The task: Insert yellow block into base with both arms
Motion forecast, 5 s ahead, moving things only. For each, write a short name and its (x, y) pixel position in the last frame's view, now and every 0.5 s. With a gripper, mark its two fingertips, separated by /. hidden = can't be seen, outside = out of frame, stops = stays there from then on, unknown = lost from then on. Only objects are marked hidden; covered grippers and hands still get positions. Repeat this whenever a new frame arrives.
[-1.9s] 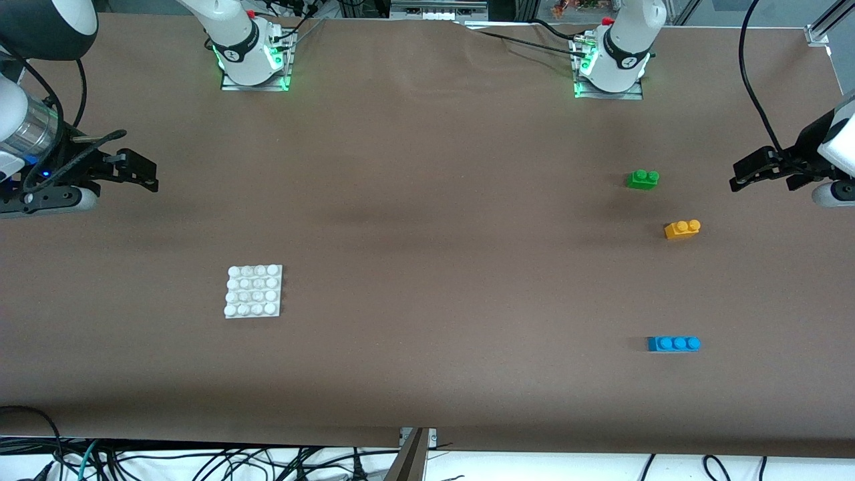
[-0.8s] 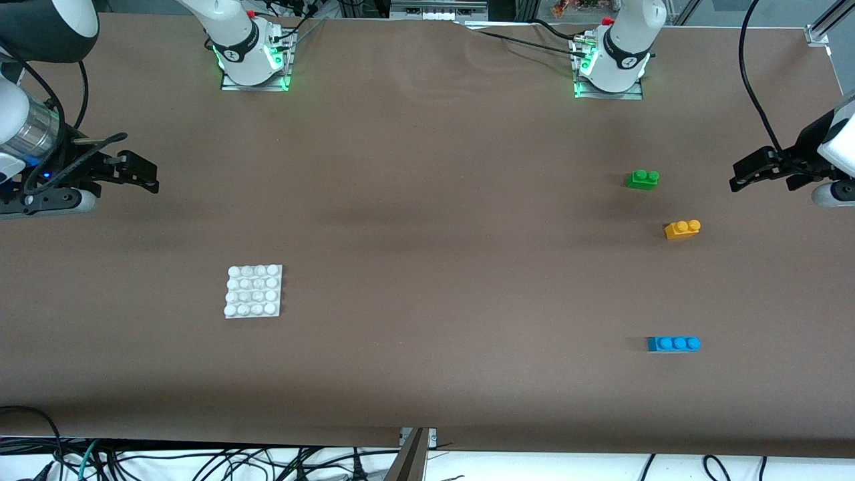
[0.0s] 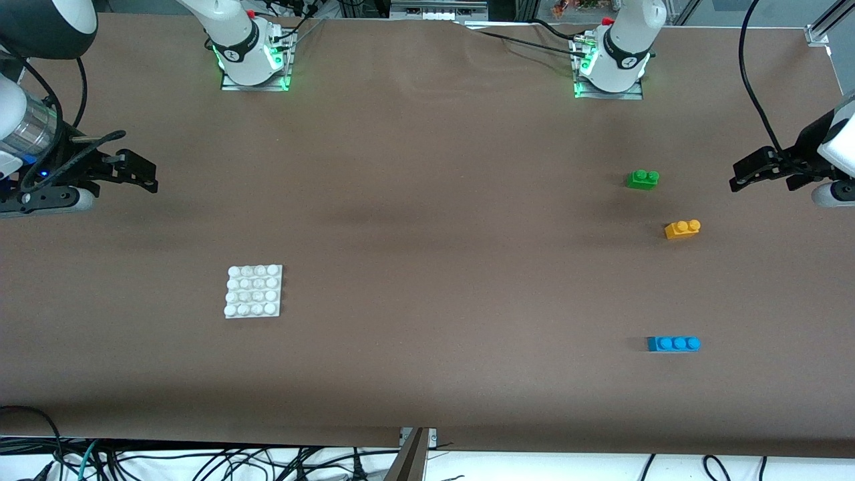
robot's right gripper: (101, 192)/(153, 187) (103, 191)/(155, 187) (120, 199)/(169, 195) (121, 199)/(170, 195) (146, 227)/(191, 223) (189, 263)/(227, 261) (207, 279)/(242, 278) (210, 281)/(243, 282) (214, 286)/(247, 288) (216, 289)/(249, 290) (222, 292)/(250, 293)

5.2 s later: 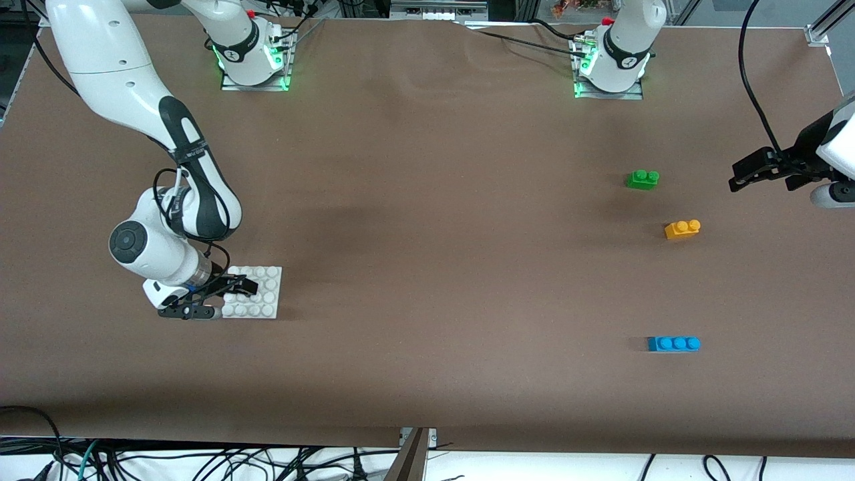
white studded base plate: (251, 293) (269, 293) (305, 287) (351, 282) (399, 274) (432, 265) (450, 259) stops
robot's right gripper: (223, 292)/(250, 293) (240, 294)/(266, 293) (277, 287)/(302, 288) (326, 279)/(352, 283) (375, 269)/(400, 272) (416, 254)/(442, 256) (425, 253)/(451, 254) (423, 256)/(449, 255) (420, 260)/(451, 256) (364, 278)/(403, 280) (204, 233)/(251, 232)

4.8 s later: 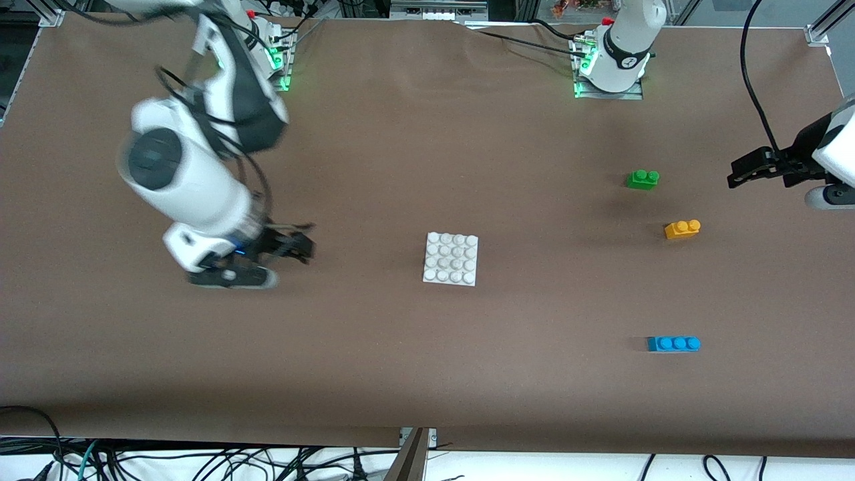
yellow block: (683, 230) (683, 230) (683, 230) (683, 230) (682, 230) (680, 231) (678, 232) (608, 238) hidden hidden (458, 250)
robot's left gripper: (731, 183)/(783, 181) (712, 195)/(760, 195) (701, 232)/(743, 233) (679, 227)/(717, 229) (671, 231)/(707, 233) (666, 232)/(694, 233) (665, 233)/(691, 235) (601, 235)/(629, 240) (486, 239)/(513, 245) (448, 239)/(473, 246) (441, 244)/(466, 249)
robot's right gripper: (259, 257)/(303, 258) (140, 200)/(189, 195) (116, 172)/(167, 168) (110, 175)/(162, 172) (98, 176)/(152, 173) stops

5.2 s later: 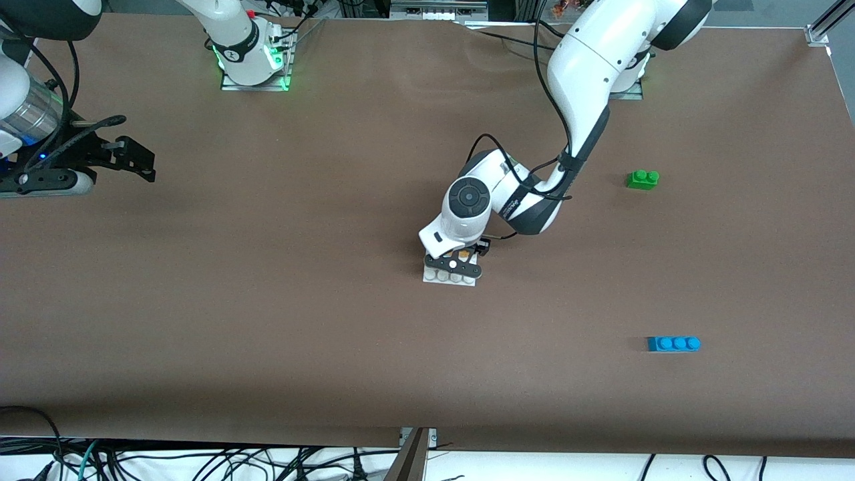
robot's left gripper: (443, 246)/(468, 251) (439, 243)/(464, 250) (439, 246)/(464, 252) (439, 248)/(463, 255) (437, 248)/(470, 258) (437, 253)/(471, 263) (436, 253)/(470, 263) (447, 252)/(484, 260) (466, 245)/(503, 252) (533, 261)/(578, 261) (629, 226)/(682, 226)

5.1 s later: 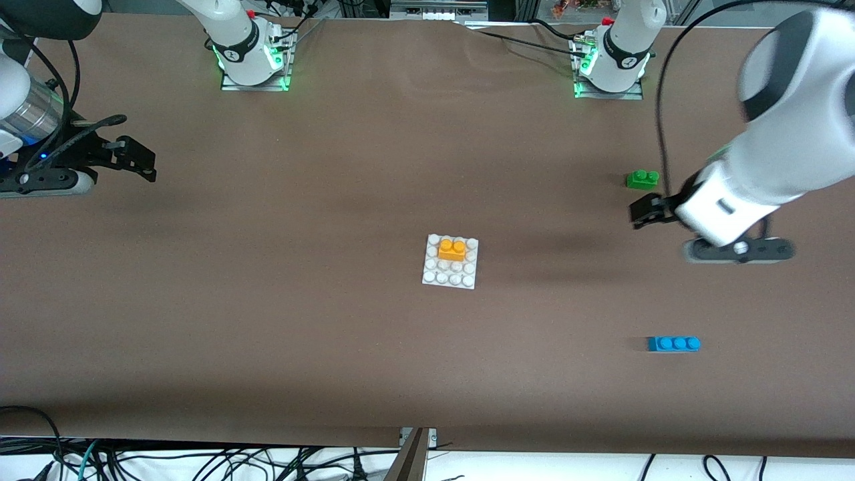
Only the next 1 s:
robot's left gripper: (639, 222)/(693, 222) (693, 177)/(747, 173) (698, 173)/(750, 171)

